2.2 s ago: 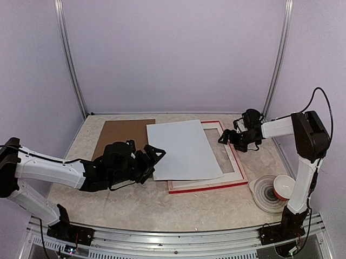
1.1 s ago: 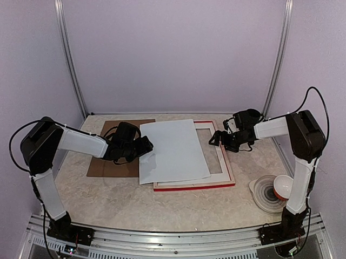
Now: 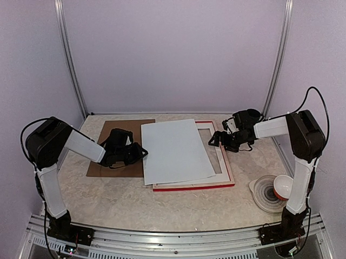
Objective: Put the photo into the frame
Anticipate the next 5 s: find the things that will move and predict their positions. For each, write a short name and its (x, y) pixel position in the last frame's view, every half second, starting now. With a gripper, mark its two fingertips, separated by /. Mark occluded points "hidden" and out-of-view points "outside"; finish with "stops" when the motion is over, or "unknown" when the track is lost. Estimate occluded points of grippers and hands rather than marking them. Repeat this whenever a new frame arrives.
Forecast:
white photo sheet: (175, 151) (179, 151) (183, 151) (185, 151) (186, 151) (185, 149) (184, 151) (182, 151) (182, 147) (185, 150) (187, 151)
robot's left gripper: (144, 155)/(147, 153) (148, 151)/(148, 151) (152, 148)/(152, 148) (155, 148)/(155, 148) (156, 148)/(156, 148) (158, 140)/(158, 140) (157, 143)/(157, 143) (157, 151)/(158, 148) (162, 139)/(162, 139) (166, 145)/(166, 145) (168, 143)/(168, 142)

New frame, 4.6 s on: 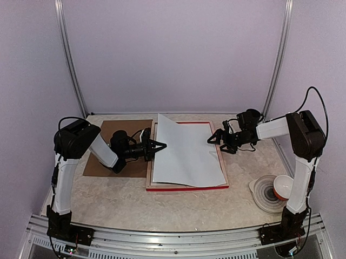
robot's left gripper: (166, 147)/(166, 147) (167, 144)/(168, 143) (165, 147)/(166, 145) (168, 146)/(169, 144) (162, 146)/(169, 137) (155, 138)/(166, 130) (145, 130)/(159, 123) (118, 132)/(133, 124) (107, 138)/(122, 127) (102, 143)/(116, 131) (97, 148)/(109, 134)
robot's right gripper: (208, 141)/(219, 149) (208, 141)/(219, 149) (208, 141)/(219, 149) (208, 141)/(219, 149) (208, 141)/(219, 149) (210, 137)/(223, 144) (213, 130)/(225, 136) (201, 135)/(216, 138) (200, 166)/(219, 163) (201, 177)/(219, 173) (201, 182)/(219, 178)

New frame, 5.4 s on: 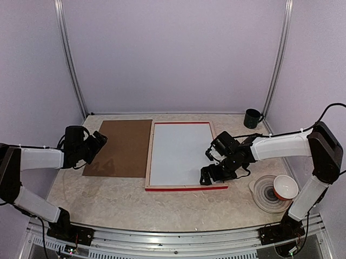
white photo sheet: (184, 153) (184, 153) (184, 153) (185, 153) (186, 153) (187, 153) (187, 153) (188, 153) (193, 153) (195, 153) (196, 153)
red wooden picture frame: (184, 154) (184, 154) (184, 154) (185, 154) (186, 154) (187, 154) (187, 154) (188, 154) (193, 154) (195, 154) (196, 154)
robot's left gripper: (95, 152)/(106, 138) (88, 156)/(98, 140) (101, 152)/(113, 137) (134, 147)/(149, 136) (150, 149)/(165, 140) (139, 143)/(154, 133) (139, 148)/(154, 138) (149, 150)/(163, 140) (157, 152)/(171, 142) (157, 152)/(171, 142) (113, 128)/(126, 115)
robot's right gripper: (201, 183)/(219, 179) (194, 171)/(213, 168) (174, 146)/(192, 142) (189, 144)/(207, 142) (204, 136)/(222, 136) (206, 136)/(224, 137) (207, 139)/(225, 139) (205, 138)/(223, 138) (201, 137)/(218, 138) (193, 134)/(208, 137) (166, 139)/(182, 140)

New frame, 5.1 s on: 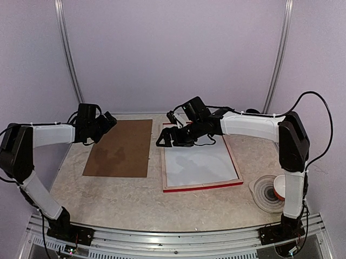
brown backing board: (121, 147) (121, 147) (121, 147) (121, 147) (122, 147) (123, 147) (124, 147) (123, 146) (126, 141) (134, 137) (137, 133)
robot's left gripper: (103, 133)/(116, 120) (91, 140)/(104, 127) (89, 146)/(102, 133) (87, 151)/(101, 138) (89, 152)/(102, 140) (90, 152)/(103, 140) (93, 152)/(106, 140) (90, 156)/(104, 144) (102, 159)/(115, 146) (112, 158)/(125, 145) (120, 155)/(133, 141)
robot's right gripper: (157, 145)/(173, 145) (134, 155)/(151, 155) (133, 159)/(151, 163) (132, 162)/(150, 168) (130, 160)/(147, 168) (131, 158)/(147, 168) (134, 158)/(149, 168) (136, 154)/(149, 164) (132, 137)/(141, 147) (135, 136)/(146, 145) (133, 126)/(143, 134)

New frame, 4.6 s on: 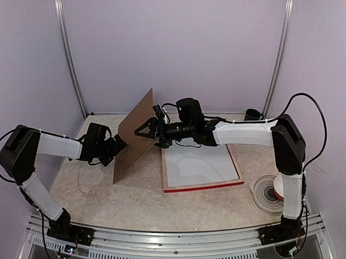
brown backing board: (136, 136) (138, 132) (138, 130) (137, 130) (136, 130) (133, 130) (130, 132) (128, 134) (127, 136) (127, 137) (127, 140)
robot's left gripper: (114, 158)/(127, 144) (124, 154)/(136, 141) (122, 151)/(133, 136) (118, 130)/(122, 114) (125, 105)/(127, 89) (126, 111)/(131, 94) (117, 114)/(124, 101) (112, 122)/(119, 113) (110, 126)/(113, 122) (106, 128)/(107, 127) (105, 132)/(105, 132)
robot's right gripper: (135, 133)/(146, 142) (131, 121)/(141, 129) (129, 119)/(137, 126) (128, 119)/(137, 127) (127, 121)/(135, 128) (123, 124)/(131, 131) (121, 129)/(129, 135) (122, 132)/(131, 138) (122, 132)/(131, 139) (124, 136)/(133, 142) (124, 136)/(133, 142)

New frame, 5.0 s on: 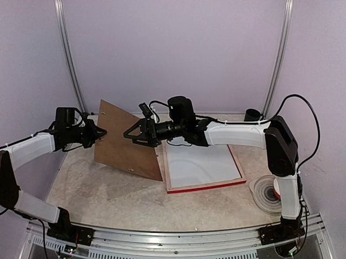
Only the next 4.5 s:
white photo sheet: (198, 153) (198, 153) (198, 153) (198, 153) (197, 153) (193, 152) (191, 152) stops
red wooden picture frame: (198, 154) (198, 154) (198, 154) (198, 154) (197, 154) (193, 154) (191, 154) stops
brown backing board: (127, 141) (125, 129) (140, 127) (161, 132) (174, 141) (180, 148) (182, 150) (182, 153) stops
robot's left gripper: (105, 132)/(106, 132) (100, 121)/(100, 121) (115, 120)/(115, 120) (138, 130)/(138, 130) (149, 140)/(149, 140) (157, 147)/(157, 146) (158, 150)/(159, 146) (158, 153)/(159, 148) stops
robot's right gripper: (124, 136)/(133, 142) (145, 124)/(153, 130) (208, 113)/(221, 121) (225, 133)/(238, 142) (222, 138)/(232, 149) (222, 140)/(230, 151) (219, 139)/(228, 150) (219, 140)/(230, 149) (207, 149)/(221, 155) (204, 157)/(219, 162)

